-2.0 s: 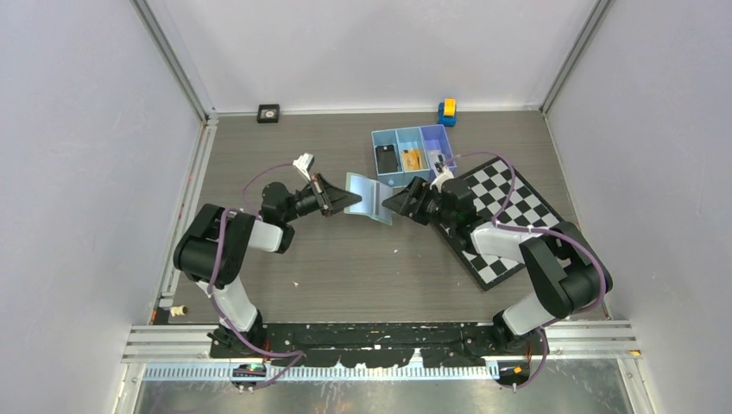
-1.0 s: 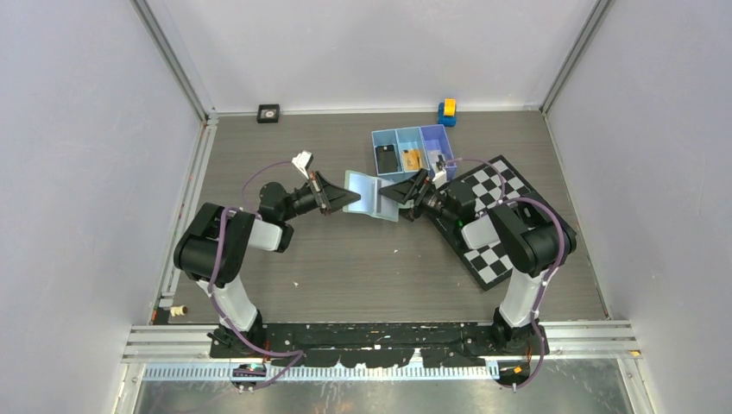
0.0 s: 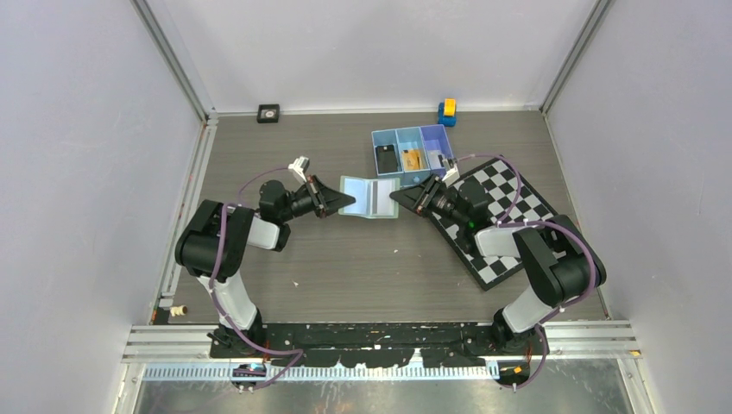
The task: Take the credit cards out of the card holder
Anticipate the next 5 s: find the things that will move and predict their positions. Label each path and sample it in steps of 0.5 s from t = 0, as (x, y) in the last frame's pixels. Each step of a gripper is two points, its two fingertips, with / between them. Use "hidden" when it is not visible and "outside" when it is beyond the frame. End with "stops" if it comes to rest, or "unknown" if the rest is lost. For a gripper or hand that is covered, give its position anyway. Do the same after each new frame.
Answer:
light green card holder: (369, 198) (368, 200) (365, 208) (361, 215) (358, 215) (356, 207) (353, 201) (352, 210) (351, 218) stops
robot's left gripper: (354, 198)/(354, 198) (353, 202)/(354, 201) (358, 210)/(366, 203) (361, 213)/(362, 212) (360, 210)/(361, 210) (358, 201)/(359, 201) (357, 191)/(357, 191) (355, 203)/(361, 198) (353, 213)/(362, 209) stops
robot's right gripper: (392, 194)/(393, 196) (392, 196)/(393, 196) (377, 208)/(378, 208) (377, 212)/(378, 213) (379, 212)/(381, 213) (376, 203)/(377, 203) (371, 193)/(371, 193) (366, 204)/(367, 204) (362, 215)/(363, 215) (366, 216)/(368, 216) (368, 214)/(370, 214)

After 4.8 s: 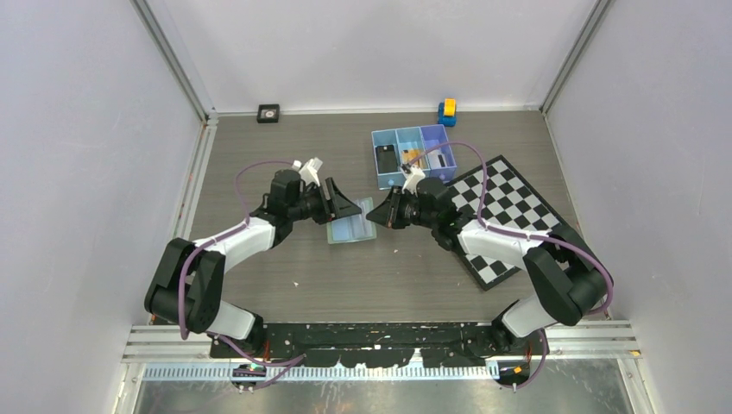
light green card holder: (351, 222) (359, 215) (363, 212) (364, 212) (367, 207) (368, 208) (367, 209) (368, 207) (367, 204) stops
robot's left gripper: (348, 213)/(359, 209) (355, 207)/(363, 203) (350, 207)/(359, 201) (349, 207)/(358, 199) (354, 203)/(354, 203) (354, 203)/(354, 203) (353, 204)/(354, 204) (354, 203)/(354, 203) (355, 199)/(356, 199) stops
robot's right gripper: (368, 217)/(370, 217) (365, 215)/(374, 215) (368, 218)/(370, 218) (373, 216)/(375, 216) (376, 210)/(378, 211) (398, 198)/(407, 203) (399, 195)/(407, 197) (380, 207)/(386, 209) (375, 207)/(381, 209) (371, 202)/(375, 204) (369, 200)/(371, 203)

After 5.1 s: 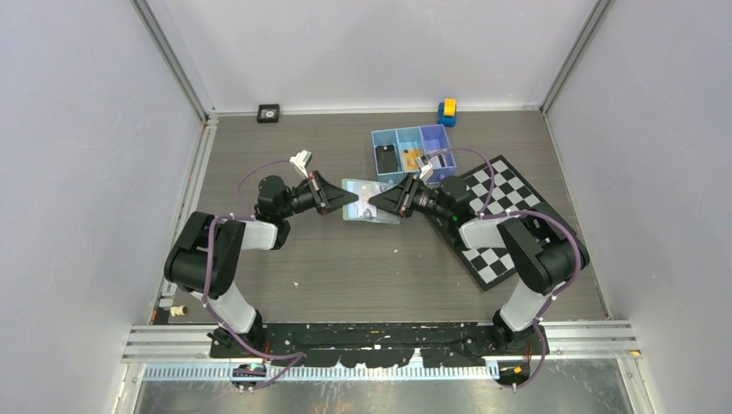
light green card holder: (371, 201) (369, 202) (361, 202) (354, 203) (347, 205) (346, 208) stops
silver credit card: (367, 201) (370, 200) (377, 198) (394, 183) (413, 165) (435, 143) (431, 148) (415, 148) (407, 148) (395, 150) (409, 144)
silver credit card: (384, 204) (382, 204) (375, 204) (367, 204) (360, 206) (357, 210) stops
blue three-compartment tray: (414, 156) (414, 156) (414, 156) (414, 156) (414, 156) (414, 156) (414, 156) (414, 156) (410, 157) (397, 160) (397, 160)
robot's left gripper: (358, 197)/(358, 197) (355, 198)/(356, 197) (349, 197)/(349, 197) (344, 195)/(344, 194) (339, 199)/(339, 199) (339, 205)/(340, 205) stops
robot's right gripper: (369, 200)/(371, 202) (373, 200)/(373, 201) (382, 198)/(382, 199) (397, 199)/(397, 199) (417, 169)/(417, 169) (438, 140)/(438, 140) (427, 144)/(427, 144) (414, 154)/(414, 154) (401, 156)/(402, 156) (394, 157)/(394, 157) (409, 148)/(409, 148)

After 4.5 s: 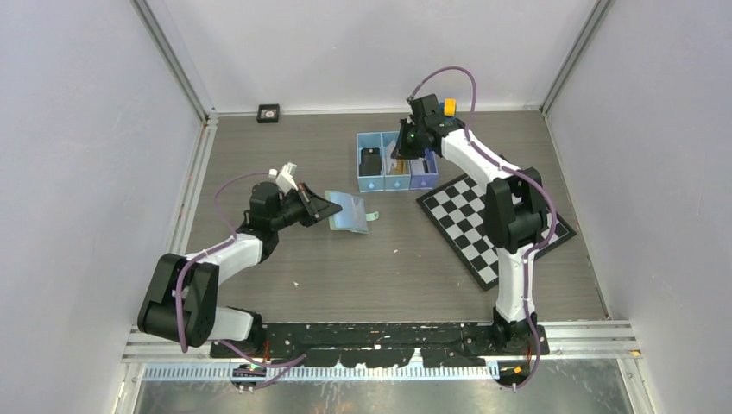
light green card holder: (348, 213) (347, 213) (347, 213) (347, 212) (347, 211) (347, 208) (355, 196) (370, 182) (376, 184) (379, 189) (383, 196)
silver credit card: (395, 150) (409, 144) (423, 139) (420, 147) (420, 158) hidden hidden (421, 165) stops
silver credit card: (358, 214) (358, 214) (358, 214) (358, 213) (359, 212) (360, 209) (368, 195) (385, 180) (393, 181) (396, 187) (398, 192)
robot's left gripper: (340, 208)/(340, 207) (339, 208)/(340, 207) (339, 207)/(340, 207) (339, 207)/(340, 207) (339, 207)/(340, 206) (340, 205)/(340, 205) (339, 194)/(340, 194) (355, 177)/(356, 177) (361, 181)/(361, 181) (362, 188)/(362, 188) (326, 192)/(346, 185)
robot's right gripper: (394, 157)/(394, 157) (409, 148)/(409, 148) (431, 143)/(431, 143) (423, 148)/(423, 148) (414, 150)/(430, 152) (383, 169)/(406, 170) (398, 190)/(426, 196) (395, 184)/(413, 191) (397, 181)/(405, 184) (397, 182)/(397, 182) (401, 188)/(402, 188)

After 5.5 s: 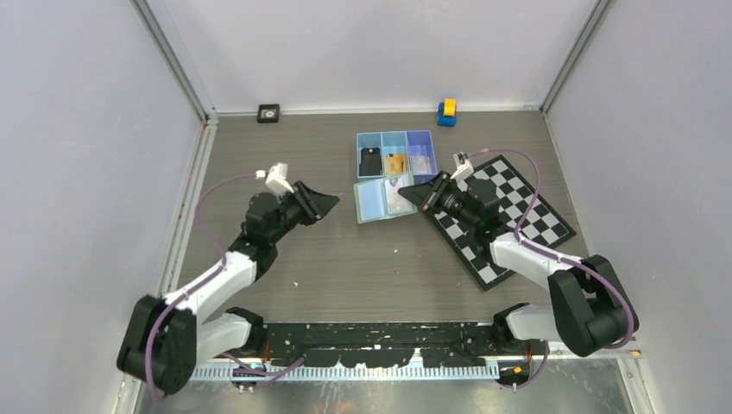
light green card holder: (385, 198) (383, 198) (380, 197) (373, 191) (369, 191) (367, 194) stops
silver credit card: (399, 194) (396, 194) (389, 192) (384, 188) (380, 187) (377, 190) (376, 194) (370, 191) stops
robot's left gripper: (332, 199)/(337, 197) (370, 200)/(374, 200) (375, 202)/(380, 202) (373, 196)/(374, 195) (372, 193)/(373, 193) (371, 194)/(371, 194) (370, 197)/(370, 197) (363, 193)/(363, 193) stops
robot's right gripper: (401, 190)/(402, 191) (397, 190)/(398, 191) (390, 188)/(391, 188) (386, 184)/(386, 184) (381, 184)/(382, 184) (378, 186)/(379, 186) (382, 188)/(382, 189) (391, 184)/(392, 186) (392, 181)/(393, 186) (381, 186)/(382, 190) (381, 189)/(381, 190)

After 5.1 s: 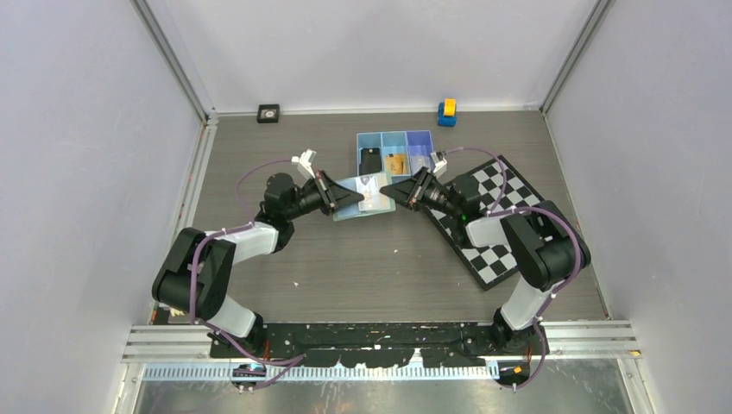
light green card holder: (364, 196) (370, 199) (370, 214) stops
silver credit card: (369, 193) (350, 190) (345, 189) (349, 190) (361, 193) (374, 187) (403, 165) (424, 150) (422, 156) (421, 165) hidden
robot's left gripper: (362, 195)/(362, 195) (347, 194)/(347, 193) (340, 191)/(340, 191) (343, 194)/(344, 194) (358, 195)/(358, 195) (362, 197)/(365, 195) (347, 204)/(358, 197) (340, 211)/(358, 202) (338, 219)/(358, 208) stops
robot's right gripper: (382, 189)/(382, 190) (390, 190)/(391, 191) (380, 205)/(385, 210) (397, 192)/(411, 204) (378, 192)/(384, 197) (372, 195)/(372, 195) (416, 165)/(416, 165) (425, 158)/(425, 158) (418, 159)/(419, 159) (419, 161)/(434, 164) (393, 199)/(417, 201)

